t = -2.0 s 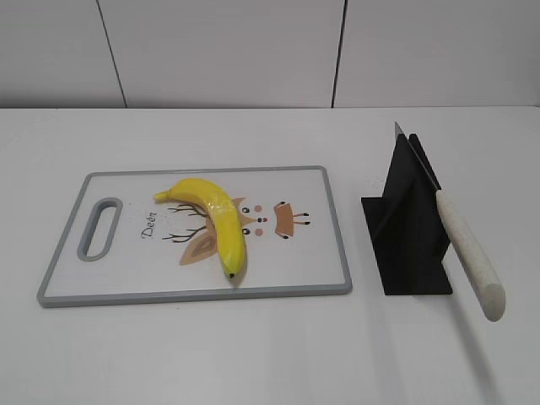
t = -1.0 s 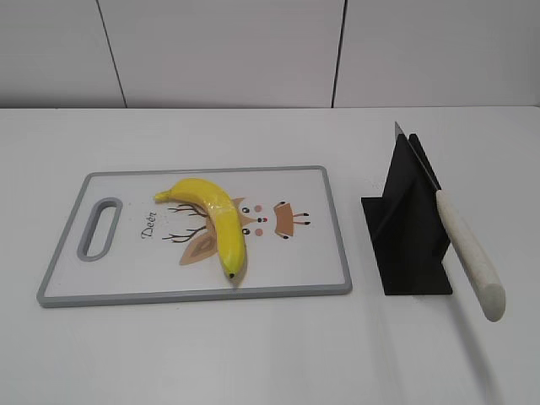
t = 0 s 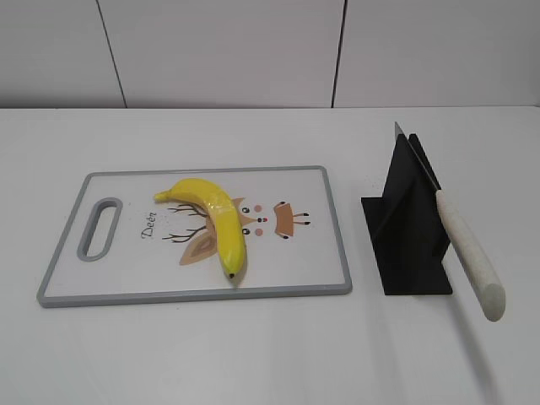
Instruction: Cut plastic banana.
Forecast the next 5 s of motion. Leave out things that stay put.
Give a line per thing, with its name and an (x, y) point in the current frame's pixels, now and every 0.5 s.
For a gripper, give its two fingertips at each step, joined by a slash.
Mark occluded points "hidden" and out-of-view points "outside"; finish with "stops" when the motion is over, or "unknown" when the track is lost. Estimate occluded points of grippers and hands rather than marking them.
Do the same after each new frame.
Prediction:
knife with white handle: (444, 207) (444, 207) (444, 207) (444, 207) (444, 207) (444, 204) (444, 201) (452, 193) (467, 168) (461, 118) (433, 51)
robot's right gripper: outside outside outside (514, 221)/outside (466, 277)/(526, 275) (461, 299)/(505, 294) (465, 296)/(486, 294) (470, 260)/(492, 260) (499, 223)/(522, 224) (512, 133)/(536, 133) (497, 73)/(517, 69)

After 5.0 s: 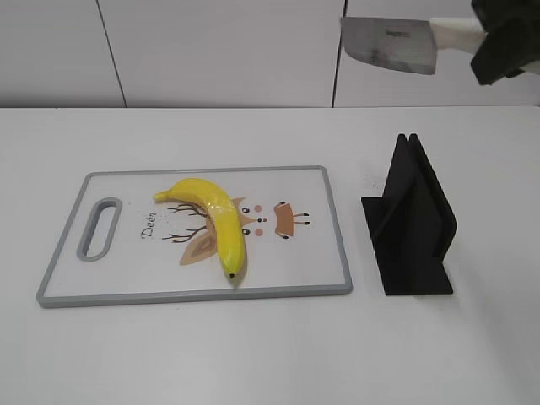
knife with white handle: (430, 46) (329, 93) (268, 121) (256, 105) (243, 89) (242, 148) (250, 195) (244, 146) (237, 114) (233, 103) (239, 93)
robot's left gripper: outside outside (47, 83)/(60, 138) (158, 104)/(155, 146) (161, 108)/(161, 109) (167, 156)/(167, 157) (187, 215)/(187, 217) (174, 166)/(174, 167) (157, 114)/(157, 114) (162, 85)/(168, 124) (85, 17)/(121, 62)
robot's right gripper: (488, 71)/(508, 66) (387, 116)/(395, 108) (351, 133)/(350, 123) (333, 109)/(330, 99) (325, 99)/(323, 88) (324, 167)/(321, 158) (329, 223)/(327, 214) (330, 172)/(327, 162) (332, 124)/(330, 113) stops

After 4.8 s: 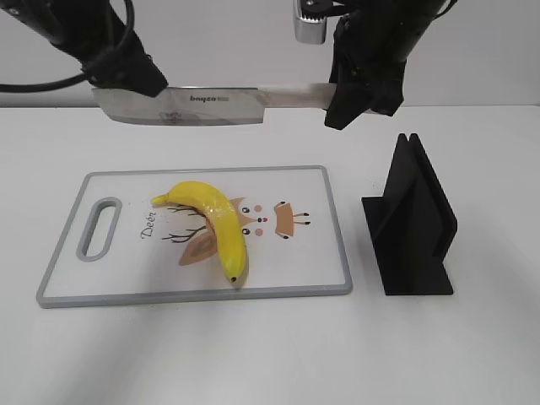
knife with white handle: (231, 104) (258, 71) (308, 80) (370, 94) (460, 120) (463, 134) (463, 149) (454, 166) (444, 183) (439, 193) (439, 193)
robot's left gripper: (134, 39)/(159, 88) outside/(9, 71) outside outside outside stops
robot's right gripper: (330, 126)/(328, 115) (331, 114)/(336, 105) (342, 125)/(353, 121) (396, 157)/(411, 156) (484, 191)/(504, 190) (502, 221)/(523, 221) (480, 225)/(500, 225) (460, 251)/(479, 251) (455, 266)/(474, 266) (452, 266)/(476, 266) (445, 228)/(516, 228)

